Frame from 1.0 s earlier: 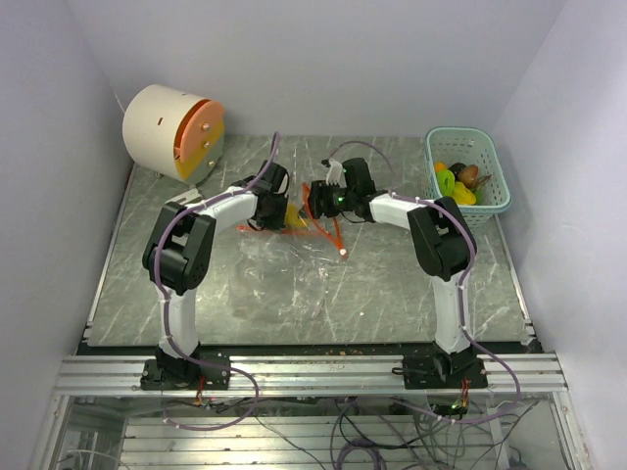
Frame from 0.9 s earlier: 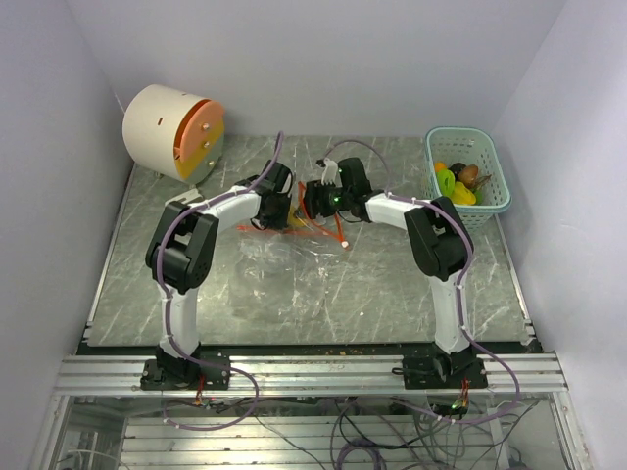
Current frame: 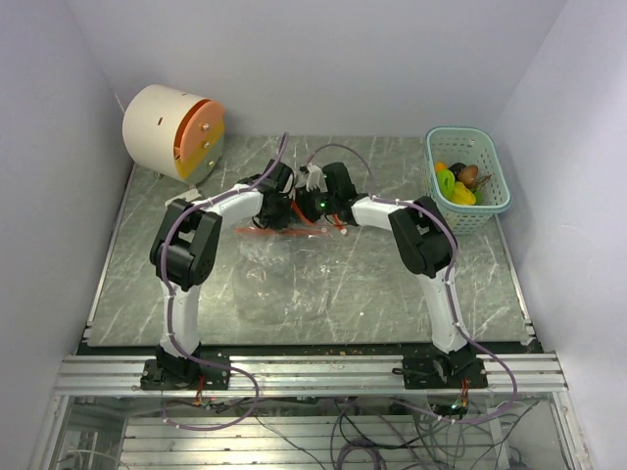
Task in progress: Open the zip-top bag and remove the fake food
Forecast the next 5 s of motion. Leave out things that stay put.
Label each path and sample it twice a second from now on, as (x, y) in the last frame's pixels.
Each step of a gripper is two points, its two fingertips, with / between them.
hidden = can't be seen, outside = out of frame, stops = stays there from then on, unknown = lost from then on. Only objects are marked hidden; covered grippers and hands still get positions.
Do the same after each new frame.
yellow fake fruit: (285, 213) (277, 211) (274, 211) (277, 211) (280, 211) (284, 221) (292, 239) (306, 229) (362, 179) (424, 152) (453, 166)
robot's left gripper: (281, 231)/(282, 231) (265, 212)/(268, 213) (262, 207)/(263, 207) (261, 209)/(261, 209) (268, 210)/(269, 210) (276, 216)/(277, 216) (281, 217)/(282, 217) (279, 216)/(280, 216) (276, 228)/(276, 228) (277, 216)/(278, 216) (280, 196)/(282, 196)
robot's right gripper: (285, 220)/(289, 219) (286, 210)/(291, 207) (283, 205)/(288, 202) (276, 202)/(286, 198) (274, 200)/(283, 196) (276, 214)/(288, 210) (285, 225)/(292, 223) (297, 216)/(305, 215) (355, 161)/(365, 162) (452, 132)/(462, 138) (462, 138)/(468, 142)

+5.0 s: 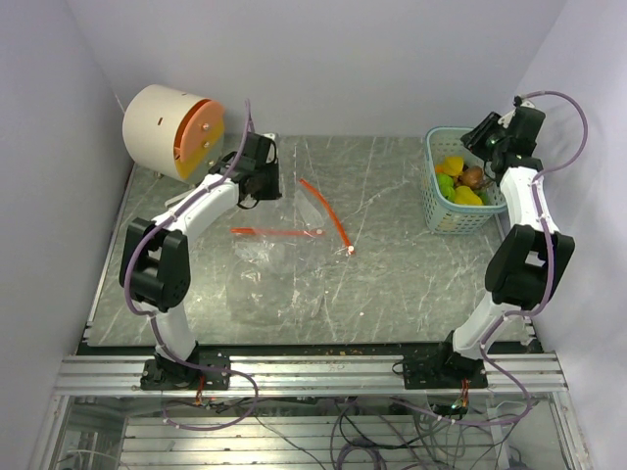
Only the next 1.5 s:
robot's left gripper: (280, 196)/(282, 196) (268, 186)/(280, 185) (197, 185)/(230, 174) (185, 185)/(218, 173)
robot's right gripper: (462, 138)/(468, 142) (400, 143)/(421, 146) (388, 183)/(417, 184) (393, 172)/(424, 172)

